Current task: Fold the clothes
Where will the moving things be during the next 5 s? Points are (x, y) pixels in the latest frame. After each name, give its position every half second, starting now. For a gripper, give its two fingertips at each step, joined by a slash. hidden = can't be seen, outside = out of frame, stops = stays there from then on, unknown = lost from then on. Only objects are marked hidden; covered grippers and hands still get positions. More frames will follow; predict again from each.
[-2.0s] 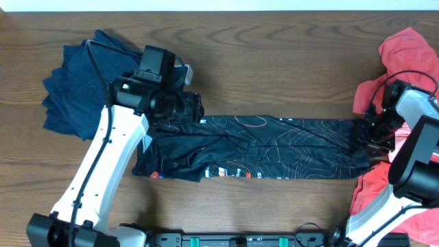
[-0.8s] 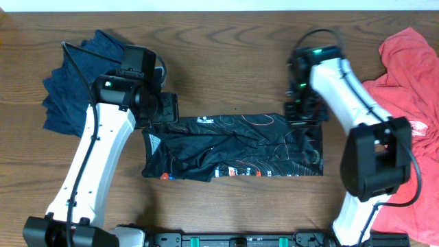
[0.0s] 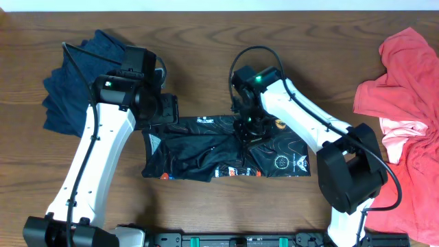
black printed jersey: (226, 147) (226, 147) (226, 147) (226, 147) (226, 147) (227, 147) (228, 147) (208, 144) (207, 144) (217, 146) (219, 147)
robot's left gripper: (154, 119)/(176, 116) (149, 122)/(176, 119) (149, 124)/(175, 120) (149, 124)/(175, 120) (144, 131)/(179, 127) (142, 151)/(172, 147) (162, 152)/(170, 151) (148, 142)/(149, 142) (155, 127)/(156, 127) (229, 136)/(230, 136) (223, 124)/(238, 127)
robot's right gripper: (246, 149)/(251, 148) (276, 140)/(284, 139) (269, 155)/(274, 155) (237, 173)/(241, 171) (244, 155)/(262, 149) (254, 138)/(287, 133) (262, 136)/(295, 132) (294, 127)/(331, 127) (308, 124)/(345, 126) (307, 124)/(343, 127) (294, 123)/(327, 124)

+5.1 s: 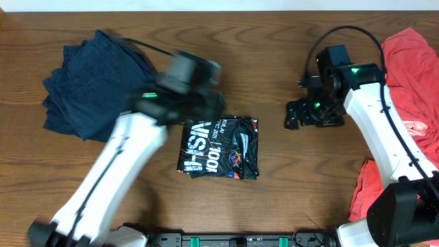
black printed jersey: (219, 147) (219, 147) (219, 147) (206, 135) (127, 67) (93, 69) (86, 70) stops
robot's left gripper: (203, 104)/(222, 106) (167, 116)/(195, 113) (181, 129)/(203, 127) (189, 129)/(189, 129) (98, 51)/(99, 51) (48, 62)/(52, 60) (29, 75)/(59, 56) (140, 99)/(172, 95) (141, 146)/(175, 142) (117, 147)/(157, 148) (100, 170)/(144, 174)
robot's right gripper: (285, 125)/(314, 123) (259, 142)/(287, 139) (261, 146)/(289, 143) (263, 146)/(291, 144) (264, 146)/(293, 144) (264, 145)/(293, 144) (259, 132)/(289, 131) (288, 113)/(317, 123) (304, 148)/(336, 158) (324, 143)/(361, 148) (330, 161)/(367, 166)

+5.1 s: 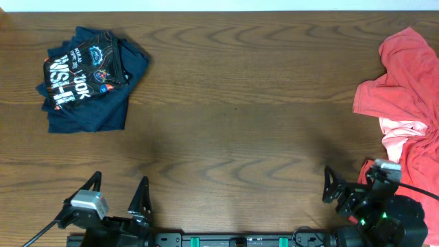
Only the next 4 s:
robot's left gripper: (102, 172)/(145, 176) (112, 192)/(152, 194) (113, 192)/(152, 194) (113, 192)/(152, 194) (113, 192)/(152, 193) (116, 162)/(152, 158) (119, 141)/(153, 137) stops
robot's right gripper: (328, 166)/(365, 171) (328, 154)/(368, 153) (314, 140)/(353, 134) stops

